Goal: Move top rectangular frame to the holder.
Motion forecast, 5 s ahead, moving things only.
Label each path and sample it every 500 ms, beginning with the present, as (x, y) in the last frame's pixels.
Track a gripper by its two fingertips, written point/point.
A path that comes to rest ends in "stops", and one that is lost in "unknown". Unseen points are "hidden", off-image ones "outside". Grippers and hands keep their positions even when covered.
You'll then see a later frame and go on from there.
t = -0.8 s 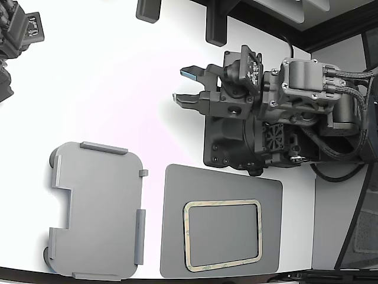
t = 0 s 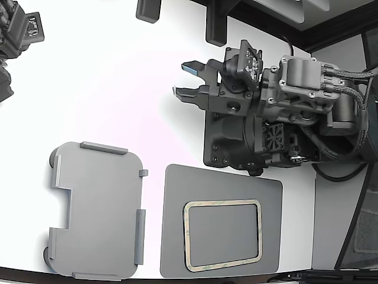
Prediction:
tan-edged rectangular frame: (223, 234) (223, 234) (223, 234) (223, 234) (223, 234) (223, 234) (223, 234) (223, 234) (221, 241) (214, 259) (198, 268)
right gripper: (182, 66)/(174, 91) (184, 77)/(179, 108) (187, 153)/(184, 184) (213, 197)/(215, 220) (210, 198)/(211, 218) (210, 196)/(211, 215) (210, 198)/(211, 212) (210, 200)/(210, 208) (210, 206)/(210, 210) (210, 215)/(209, 221) (203, 221)/(200, 226)

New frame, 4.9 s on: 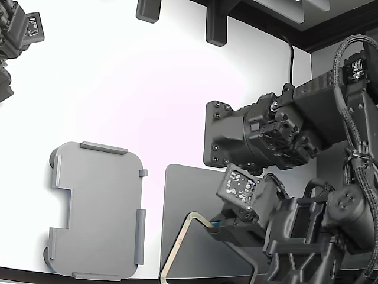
tan-edged rectangular frame: (209, 273) (154, 249) (108, 226) (102, 216) (101, 212) (103, 210) (103, 210) (102, 211) (99, 212) stops
right gripper: (211, 222)/(208, 229) (172, 214)/(169, 214) (139, 204)/(137, 200) (135, 195)/(133, 191) (135, 194)/(133, 190) (136, 193)/(133, 189) (136, 193)/(133, 189) (135, 194)/(133, 189) (133, 188)/(130, 179) (137, 148)/(132, 139) (173, 86)/(166, 103)

